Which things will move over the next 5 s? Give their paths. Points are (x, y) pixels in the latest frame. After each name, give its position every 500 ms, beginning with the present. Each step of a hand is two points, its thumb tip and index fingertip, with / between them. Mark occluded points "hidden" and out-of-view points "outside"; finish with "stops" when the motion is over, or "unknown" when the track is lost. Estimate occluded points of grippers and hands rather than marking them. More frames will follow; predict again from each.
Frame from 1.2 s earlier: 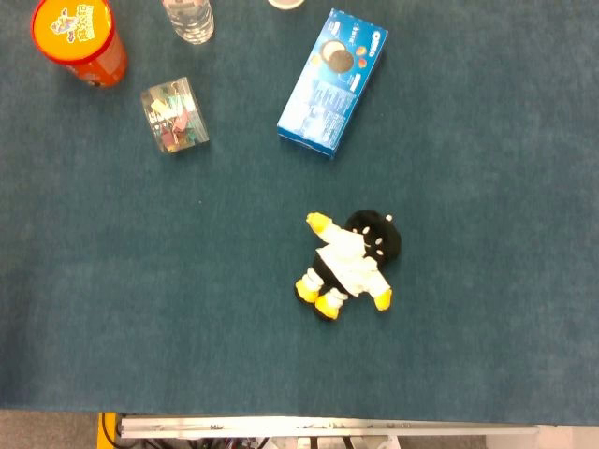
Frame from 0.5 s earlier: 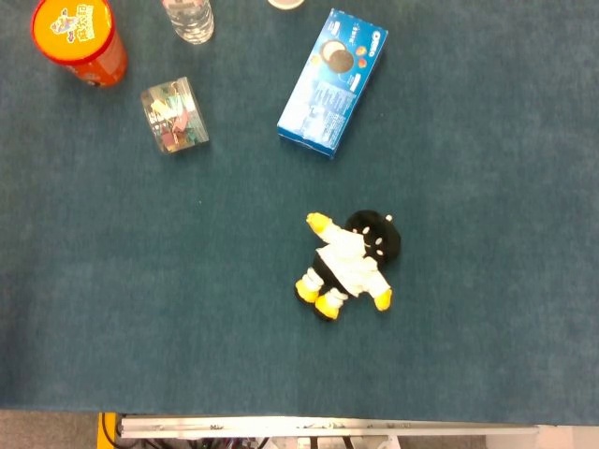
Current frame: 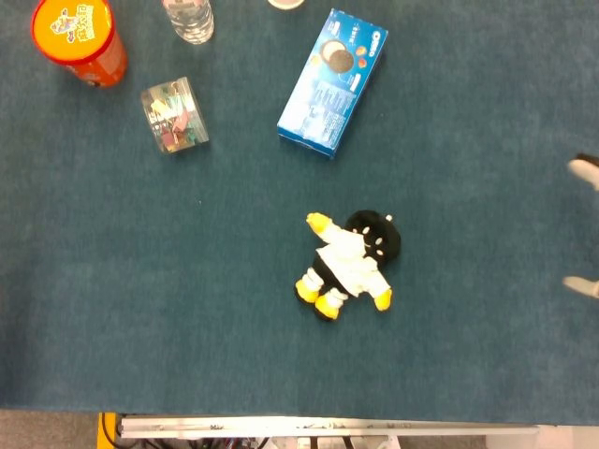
black plush doll in white shirt: (350, 262) (350, 262) (350, 262) (350, 262) (348, 264) (347, 266) (346, 268) (344, 273) (343, 274) (340, 276) (334, 275)
five-fingered robot hand: (564, 281)/(569, 165) (477, 277)/(466, 168) (420, 270)/(406, 176) (389, 256)/(374, 181) (385, 266)/(366, 190) (378, 274)/(357, 198) (370, 283)/(348, 207) (371, 294)/(347, 217) (359, 298)/(336, 221) (360, 301)/(335, 221) (356, 283)/(332, 198)

